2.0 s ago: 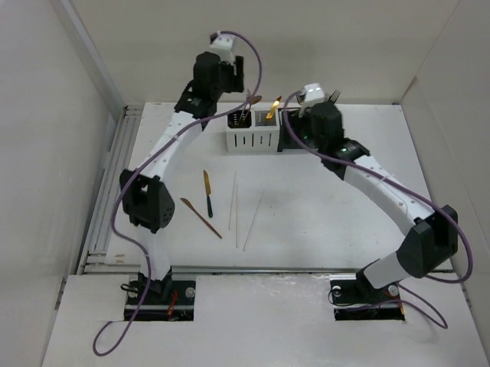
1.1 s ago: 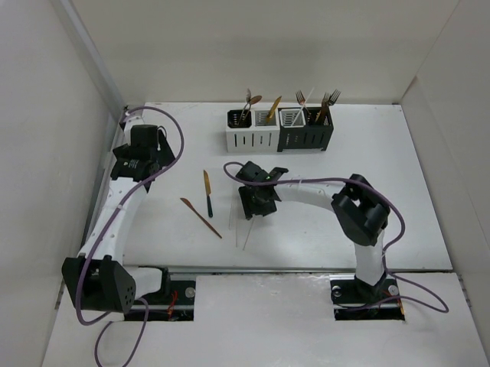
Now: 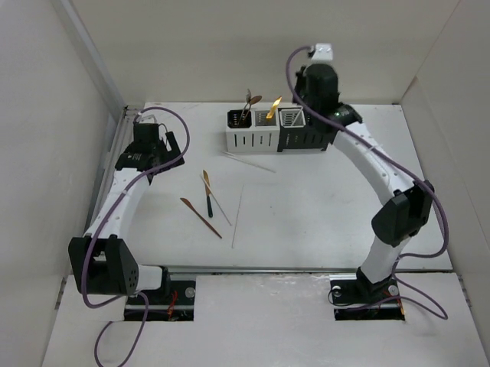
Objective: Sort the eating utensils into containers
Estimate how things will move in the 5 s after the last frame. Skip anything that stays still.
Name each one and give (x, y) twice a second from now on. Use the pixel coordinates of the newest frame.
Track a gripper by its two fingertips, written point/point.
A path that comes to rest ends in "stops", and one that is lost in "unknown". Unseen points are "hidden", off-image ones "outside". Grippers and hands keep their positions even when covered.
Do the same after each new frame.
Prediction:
white chopstick: (248, 162) (241, 156) (240, 156) (241, 157) (243, 158) (241, 165) (239, 181) (249, 186) (257, 190) (258, 190) (262, 177)
robot's left gripper: (155, 168)/(179, 160) (158, 163)/(181, 156) (190, 142)/(206, 158) (210, 145)/(213, 161) (221, 153)/(223, 163) (218, 168)/(218, 169) (216, 179)/(216, 180) (241, 177)/(238, 188) (206, 146)/(209, 163) (186, 150)/(194, 166) (182, 146)/(192, 160)
robot's right gripper: (297, 87)/(297, 87) (268, 121)/(284, 112) (251, 146)/(264, 138) (268, 141)/(283, 132) (273, 139)/(288, 131) (279, 132)/(295, 123) (278, 146)/(295, 136) (269, 185)/(285, 176) (259, 191)/(275, 182) (258, 193)/(263, 189) (270, 195)/(270, 195)

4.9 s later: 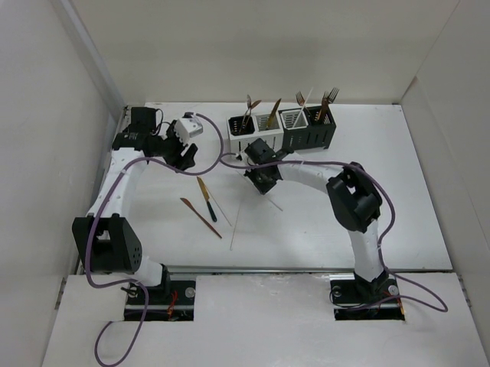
white chopstick: (259, 190) (272, 135) (295, 194) (309, 228) (308, 228) (303, 226) (293, 218) (294, 217) (292, 221) stops
robot's left gripper: (185, 149)/(194, 163) (171, 127)/(184, 140) (165, 107)/(186, 128) (172, 121)/(196, 140) (158, 127)/(188, 135) (147, 127)/(179, 132) (145, 126)/(177, 131) (143, 126)/(175, 130) stops
robot's right gripper: (263, 192)/(263, 192) (273, 132)/(273, 132) (296, 92)/(296, 92) (286, 160)/(307, 153) (301, 234)/(317, 230) (300, 225)/(302, 224) (287, 213)/(289, 211) (286, 218)/(293, 216) (289, 223)/(292, 222) (289, 229)/(289, 229) (291, 226)/(291, 226)

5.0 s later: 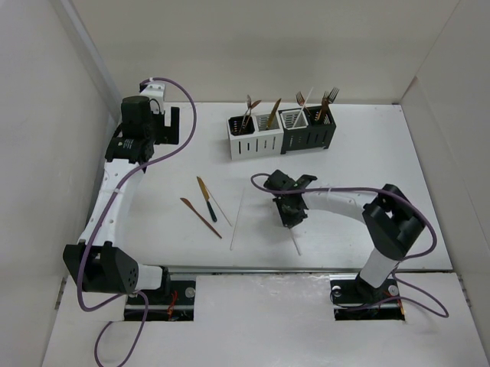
white chopstick: (289, 223) (281, 170) (300, 103) hidden hidden (303, 107) (303, 107) (299, 111) stops
white utensil caddy: (255, 135) (255, 135) (255, 135) (255, 135) (255, 135) (255, 135) (255, 135) (249, 132) stops
robot's left gripper: (141, 127)/(173, 130) (140, 127)/(172, 130) (140, 130)/(172, 133) (138, 134)/(170, 136) (137, 132)/(169, 135) (150, 120)/(181, 128) (173, 118)/(198, 129) (203, 155)/(222, 169) (222, 182)/(238, 198) (225, 211)/(240, 224) (235, 209)/(243, 217)
robot's right gripper: (291, 226)/(291, 226) (282, 170)/(282, 170) (303, 77)/(303, 77) (300, 97)/(300, 97) (296, 110)/(309, 111) (332, 114)/(351, 117) (325, 121)/(336, 123) (324, 127)/(327, 127) (314, 128)/(331, 130) (335, 113)/(359, 118) (350, 129)/(376, 135)

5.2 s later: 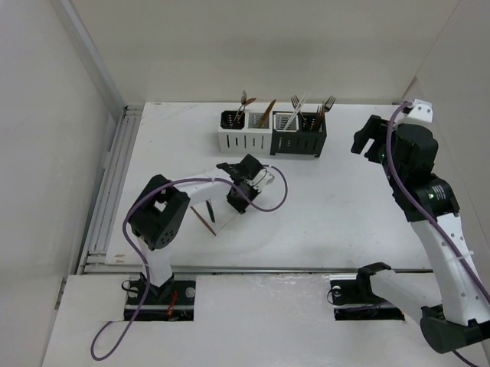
copper knife: (198, 214) (188, 205) stops
white chopstick: (240, 212) (247, 185) (250, 139) (251, 128) (263, 119) (287, 98) hidden hidden (296, 112) stops
robot's left gripper: (242, 212)/(243, 213) (258, 196)/(259, 196) (252, 116)/(254, 117) (254, 119)/(255, 120) (247, 119)/(259, 125) (207, 144)/(234, 154) (193, 165)/(218, 170) (201, 186)/(216, 189) (209, 190)/(219, 191) (207, 194)/(218, 194) (209, 184)/(221, 185)
robot's right gripper: (357, 132)/(384, 139) (339, 145)/(365, 147) (270, 165)/(288, 153) (240, 144)/(254, 133) (242, 134)/(242, 134) (286, 88)/(287, 88) (285, 107)/(287, 107) (287, 101)/(303, 101) (284, 95)/(303, 95) (294, 93)/(314, 93) (301, 98)/(322, 98)

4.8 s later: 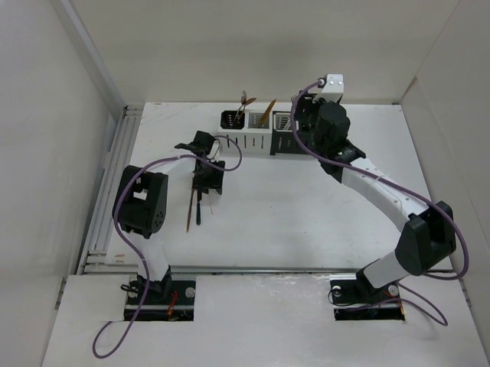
white chopstick: (208, 187) (210, 181) (215, 162) (225, 135) (228, 126) (230, 128) (279, 94) (294, 93) hidden (274, 113) (274, 113)
robot's left gripper: (209, 192)/(221, 192) (210, 184)/(215, 184) (216, 180)/(217, 180) (226, 120)/(228, 120) (228, 124)/(230, 124) (230, 126)/(232, 126) (205, 123)/(235, 129) (187, 170)/(216, 176) (187, 185)/(207, 188) (195, 199)/(210, 201) (200, 207)/(208, 207)
robot's right gripper: (299, 97)/(319, 98) (312, 94)/(334, 95) (288, 113)/(314, 103) (236, 150)/(247, 138) (218, 141)/(226, 135) (217, 137)/(218, 136) (256, 110)/(257, 109) (288, 102)/(288, 102) (282, 112)/(292, 111) (290, 98)/(303, 98) (314, 86)/(330, 85)

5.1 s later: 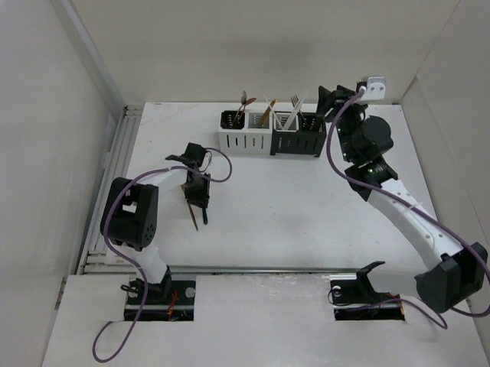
copper knife: (188, 204) (188, 204) (188, 204) (188, 204) (188, 204) (188, 204) (188, 204) (189, 204) (191, 204) (186, 172) (196, 84)
gold knife with dark handle: (203, 200) (208, 170) (222, 111) (265, 88) hidden hidden (260, 115) stops
robot's left gripper: (203, 206)/(207, 206) (211, 190)/(213, 190) (222, 92)/(225, 92) (261, 100)/(263, 101) (256, 115)/(259, 116) (243, 97)/(264, 101) (173, 154)/(195, 152) (182, 212)/(204, 210) (189, 207)/(196, 206) (187, 182)/(189, 182) (201, 80)/(204, 81)
robot's right gripper: (321, 85)/(337, 84) (347, 81)/(366, 81) (339, 95)/(357, 93) (352, 92)/(370, 91) (378, 79)/(400, 79) (370, 78)/(401, 76) (340, 90)/(369, 85) (348, 95)/(379, 91) (363, 99)/(395, 98) (381, 100)/(412, 102) (350, 97)/(377, 97)

